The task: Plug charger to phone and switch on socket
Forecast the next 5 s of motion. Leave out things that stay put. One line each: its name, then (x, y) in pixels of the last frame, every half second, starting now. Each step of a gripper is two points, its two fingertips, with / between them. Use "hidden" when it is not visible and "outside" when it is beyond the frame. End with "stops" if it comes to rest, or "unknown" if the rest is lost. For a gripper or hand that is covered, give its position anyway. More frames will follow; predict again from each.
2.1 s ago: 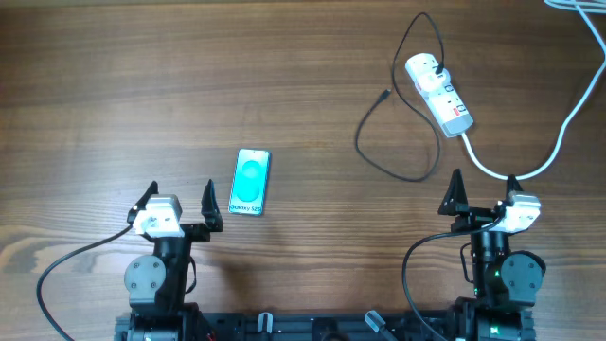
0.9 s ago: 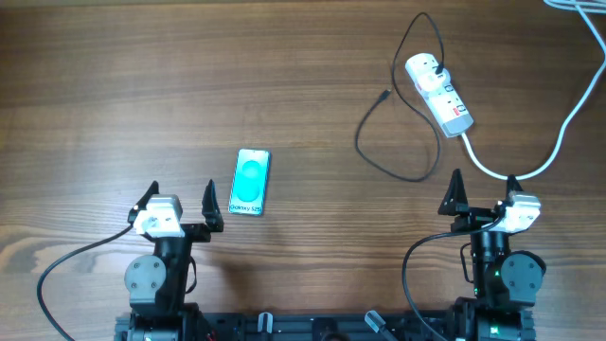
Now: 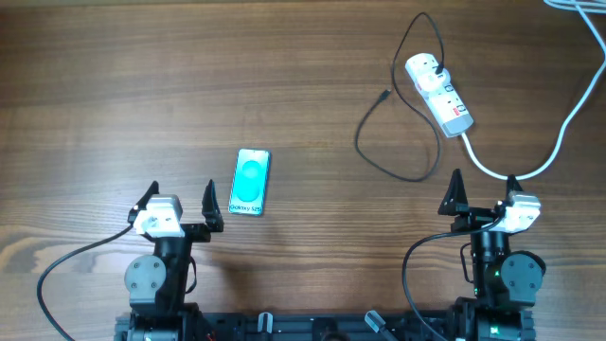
robot's left gripper: (159, 183)/(210, 182) (159, 183)/(210, 182) (159, 183)/(210, 182) (159, 183)/(210, 182) (159, 183)/(210, 182) (159, 183)/(210, 182) (159, 183)/(210, 182) (165, 172)/(217, 178) (174, 168)/(223, 171) (203, 178)/(244, 180) (203, 164)/(244, 162)

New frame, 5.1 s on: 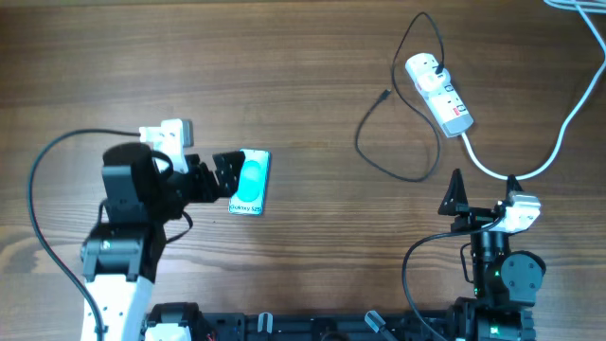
robot's left gripper: (200, 156)/(241, 154) (180, 122)/(228, 119) (210, 139)/(256, 135) (216, 161)/(261, 158) (224, 170)/(268, 169) (230, 185)/(273, 187) (233, 184)/(271, 187) (239, 184)/(267, 186) (236, 185)/(270, 177) stops

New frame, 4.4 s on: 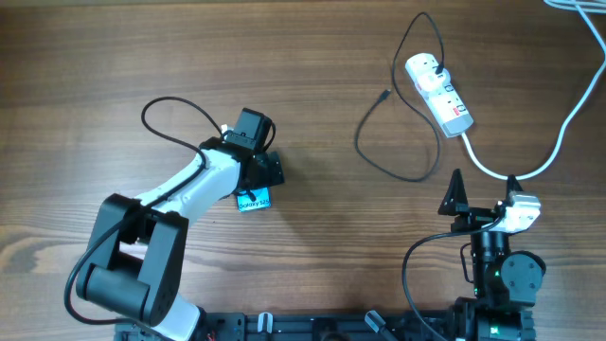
turquoise Galaxy phone: (250, 178) (250, 178) (250, 177) (251, 177) (253, 176) (262, 168) (272, 161) (279, 153) (283, 144) (285, 135) (284, 128)
robot's left gripper: (233, 185)/(274, 175) (231, 185)/(273, 178) (238, 183)/(264, 178) (239, 186)/(263, 182) (240, 180)/(265, 176) (262, 168)/(287, 160) (266, 170)/(286, 153) (270, 161)/(288, 142) (277, 154)/(293, 134) (278, 144)/(294, 125) (276, 138)/(292, 118)
robot's right gripper: (457, 170)/(508, 176) (457, 170)/(508, 176) (457, 170)/(508, 176) (457, 170)/(508, 176) (457, 170)/(508, 176) (457, 170)/(508, 176) (457, 170)/(508, 176) (457, 170)/(508, 176) (442, 172)/(464, 177) (419, 179)/(422, 195) (394, 200)/(405, 196)

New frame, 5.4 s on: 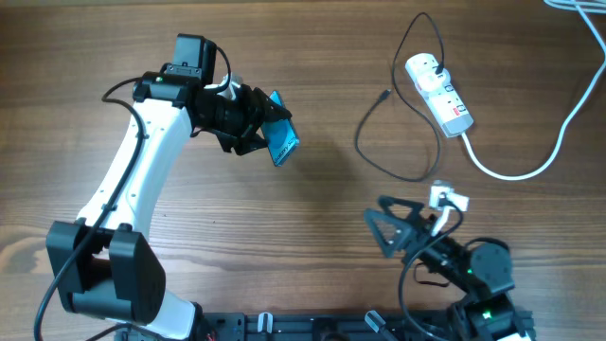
turquoise Galaxy phone: (279, 129) (289, 134) (294, 136) (300, 139) (308, 142) (317, 144) (320, 145) (320, 144) (317, 143) (314, 144) (311, 150)
robot's left gripper: (271, 139)/(287, 119) (279, 144)/(297, 125) (273, 141)/(291, 122) (284, 146)/(303, 127) (301, 151)/(322, 134) (305, 152)/(325, 135) (309, 153)/(330, 136) (309, 153)/(330, 136) (305, 153)/(327, 136) (302, 154)/(324, 136) (297, 156)/(327, 132)
robot's right gripper: (365, 211)/(378, 198) (327, 182)/(352, 175) (295, 159)/(322, 148) (295, 153)/(322, 147) (299, 150)/(320, 149) (304, 145)/(318, 147) (306, 146)/(317, 147) (308, 147)/(315, 148) (308, 148)/(313, 148) (309, 148)/(310, 148) (307, 148)/(308, 149)

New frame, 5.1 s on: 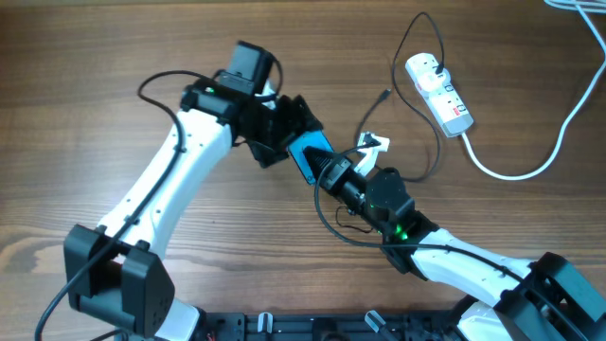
turquoise Galaxy phone: (311, 152) (311, 149) (296, 159) (297, 160) (297, 160) (295, 160) (294, 161) (292, 161) (291, 160) (291, 159) (286, 157)
robot's left gripper: (290, 152)/(321, 127) (237, 146)/(270, 118) (233, 154)/(267, 127) (224, 151)/(257, 128) (234, 184)/(255, 151) (256, 183)/(270, 143) (265, 174)/(276, 138) (279, 167)/(286, 145) (289, 157)/(290, 154) (289, 154)/(289, 153) (285, 152)/(285, 151)
robot's right gripper: (307, 150)/(308, 150) (313, 152)/(313, 154) (301, 161)/(301, 163) (301, 162)/(301, 164) (302, 162)/(302, 164) (301, 163)/(301, 164) (292, 166)/(292, 168) (290, 164)/(290, 166) (290, 163)/(290, 165) (291, 161)/(291, 163) (291, 162)/(291, 172)

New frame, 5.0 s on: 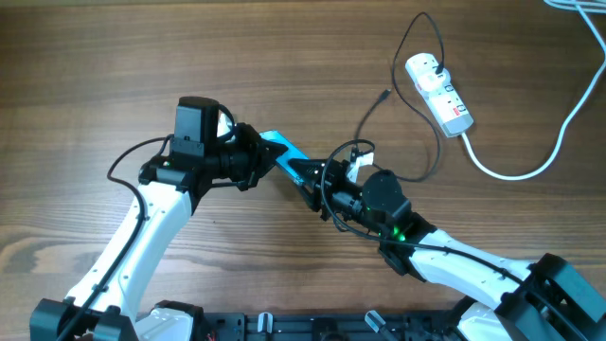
black charger cable: (404, 106) (404, 106) (404, 106) (404, 106) (404, 106) (404, 106) (404, 106) (405, 106) (405, 108) (401, 122) (397, 127)
robot's right gripper: (291, 162)/(291, 172) (295, 164)/(298, 178) (303, 164)/(312, 176) (325, 159)/(341, 170) (369, 109)/(393, 121) (369, 91)/(391, 100) (369, 93)/(387, 99) (376, 93)/(387, 97) (368, 100)/(369, 100) (345, 159)/(347, 159) (316, 165)/(336, 163)

